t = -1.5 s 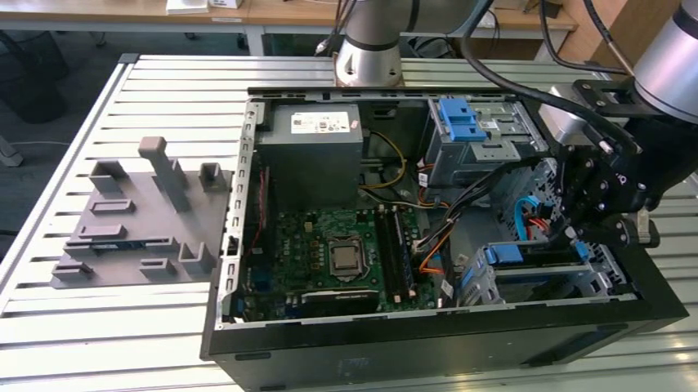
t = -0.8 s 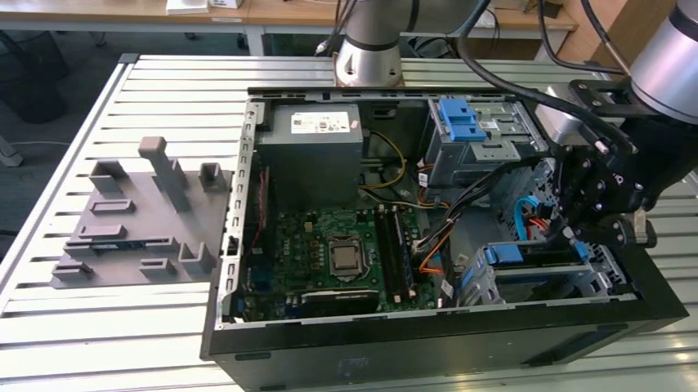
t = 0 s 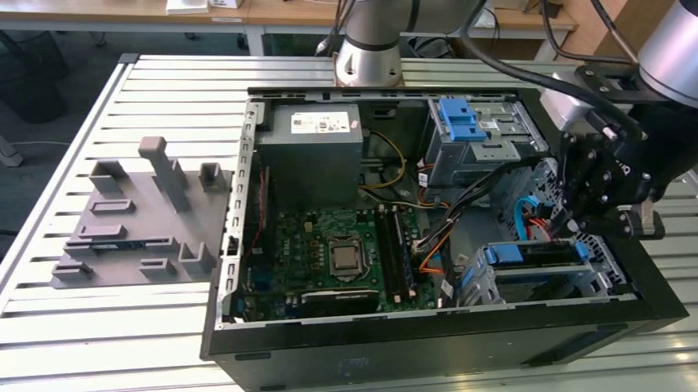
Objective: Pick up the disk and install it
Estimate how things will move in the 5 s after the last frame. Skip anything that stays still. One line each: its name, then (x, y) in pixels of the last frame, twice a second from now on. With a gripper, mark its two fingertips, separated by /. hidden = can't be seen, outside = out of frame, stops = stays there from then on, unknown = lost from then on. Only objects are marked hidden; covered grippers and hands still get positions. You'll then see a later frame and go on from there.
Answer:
gripper: (561, 233)/(561, 234) (565, 223)/(566, 224) (570, 215)/(571, 215) (573, 212)/(573, 212) (571, 211)/(572, 212) (562, 210)/(562, 210) (559, 205)/(559, 206) (555, 204)/(555, 205) (545, 196)/(551, 207) (542, 192)/(547, 203) (538, 191)/(543, 202)

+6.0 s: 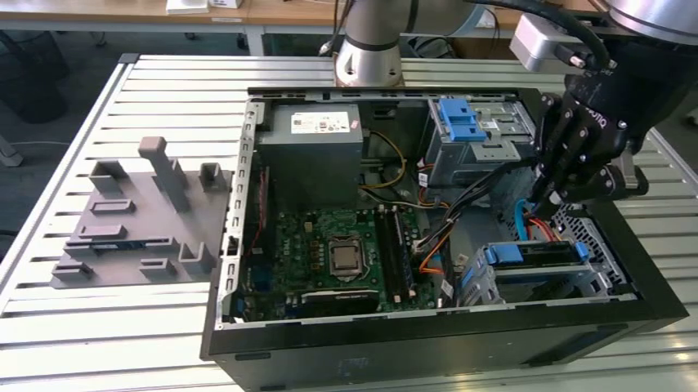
gripper: (539, 202)/(545, 212) (540, 208)/(546, 218) (538, 213)/(543, 223) (535, 219)/(540, 228) (533, 221)/(535, 225) (531, 220)/(533, 225) (533, 221)/(535, 226) (532, 222)/(534, 226) (531, 222)/(533, 226) (534, 227)/(536, 232) (535, 232)/(537, 237)

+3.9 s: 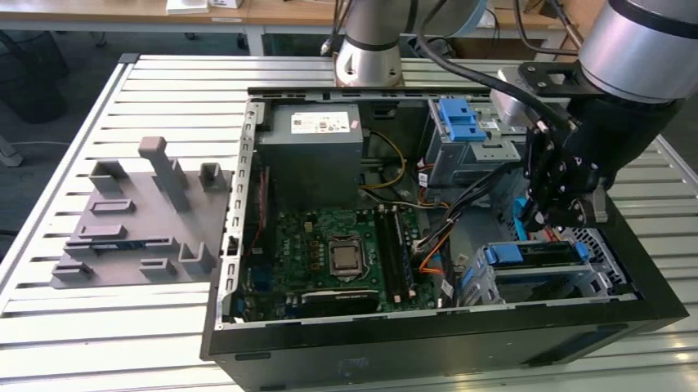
gripper: (530, 221)/(532, 225) (534, 227)/(536, 232) (535, 230)/(537, 235) (535, 234)/(537, 239) (535, 235)/(537, 240) stops

